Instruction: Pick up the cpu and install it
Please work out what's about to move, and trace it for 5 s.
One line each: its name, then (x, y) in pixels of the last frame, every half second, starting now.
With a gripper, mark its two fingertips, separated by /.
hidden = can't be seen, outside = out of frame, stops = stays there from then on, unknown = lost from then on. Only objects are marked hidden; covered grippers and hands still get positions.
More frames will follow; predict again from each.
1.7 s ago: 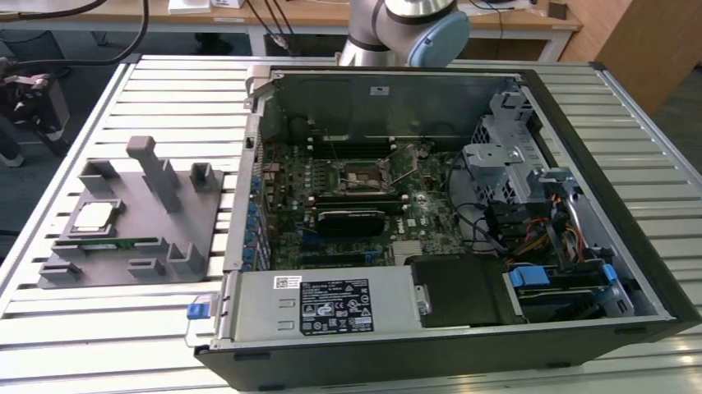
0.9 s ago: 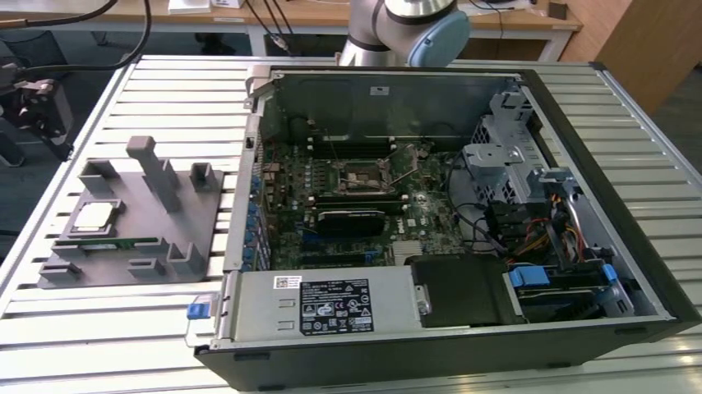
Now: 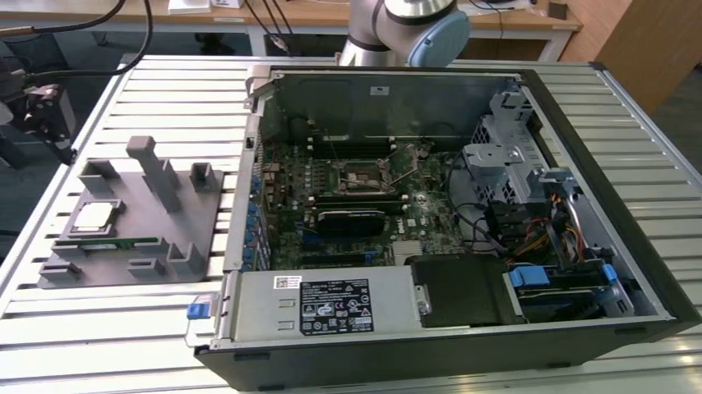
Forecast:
gripper: (74, 170)/(33, 175) (77, 172)/(35, 178) (80, 176)/(39, 182) (84, 181)/(43, 187) (87, 185)/(47, 190) (90, 189)/(51, 194) (93, 193)/(55, 198) (95, 196)/(58, 200) (98, 200)/(61, 203) (101, 204)/(65, 207) (104, 207)/(68, 211)

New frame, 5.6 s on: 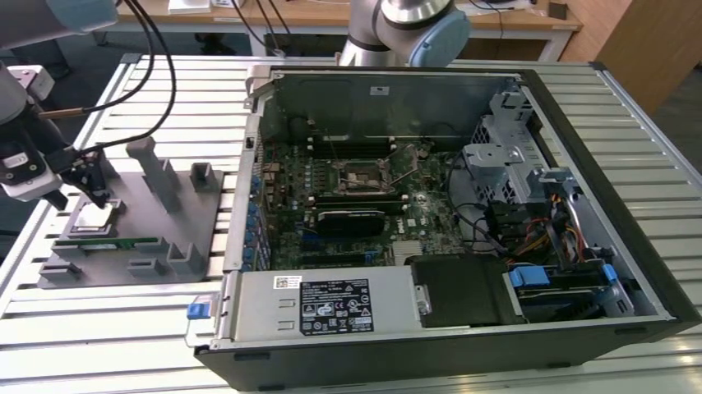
gripper: (107, 211)/(71, 214) (108, 213)/(74, 216) (110, 215)/(76, 218) (111, 217)/(77, 220) stops

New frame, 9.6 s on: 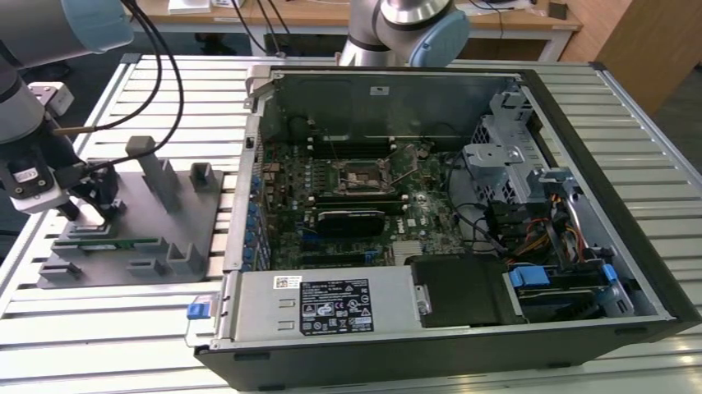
square silver CPU: (92, 214) (93, 215) (93, 216) (93, 216) (91, 214) (88, 210) (85, 208) (83, 205) (81, 203) (79, 201) (77, 199)
gripper: (113, 224)/(83, 224) (113, 224)/(84, 225) (116, 224)/(81, 225) (116, 224)/(83, 225) (114, 224)/(85, 225) (111, 220)/(81, 221) (107, 216)/(77, 217) (107, 216)/(77, 217) (105, 213)/(74, 214) (103, 210)/(72, 211) (101, 209)/(70, 209)

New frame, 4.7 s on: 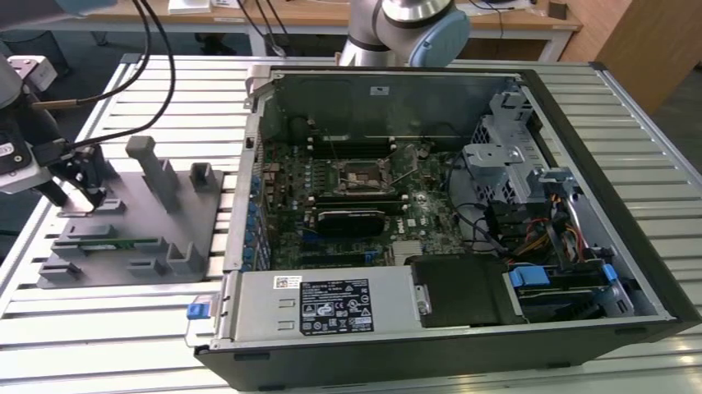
square silver CPU: (78, 200) (76, 198) (74, 196) (72, 194) (70, 192) (68, 190) (67, 188) (65, 187) (63, 185) stops
gripper: (102, 210)/(71, 211) (100, 208)/(69, 209) (99, 206)/(67, 207) (97, 203)/(65, 204) (95, 201)/(63, 202) (94, 199)/(62, 200) (93, 198)/(60, 199) (91, 196)/(59, 197) (90, 195)/(58, 196) stops

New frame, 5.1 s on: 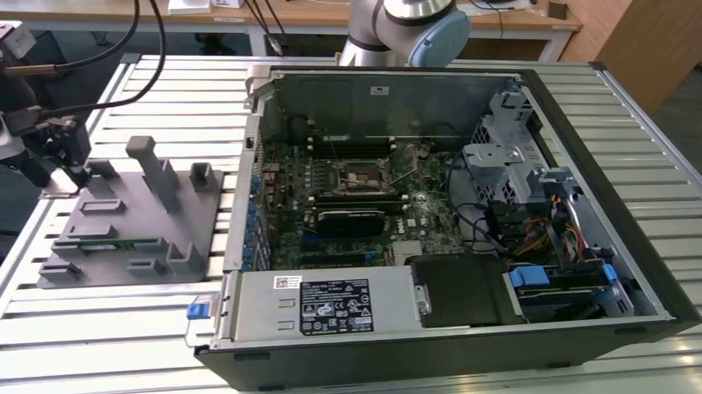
square silver CPU: (60, 183) (59, 181) (57, 180) (56, 178) (54, 176) (52, 174) (50, 173) (49, 171) (47, 169) stops
gripper: (88, 192)/(55, 192) (87, 190)/(54, 191) (86, 189)/(52, 189) (85, 187)/(51, 188) (83, 186)/(49, 186) (82, 184)/(48, 184) (80, 182)/(46, 182) (79, 180)/(44, 181) (77, 178)/(43, 179) stops

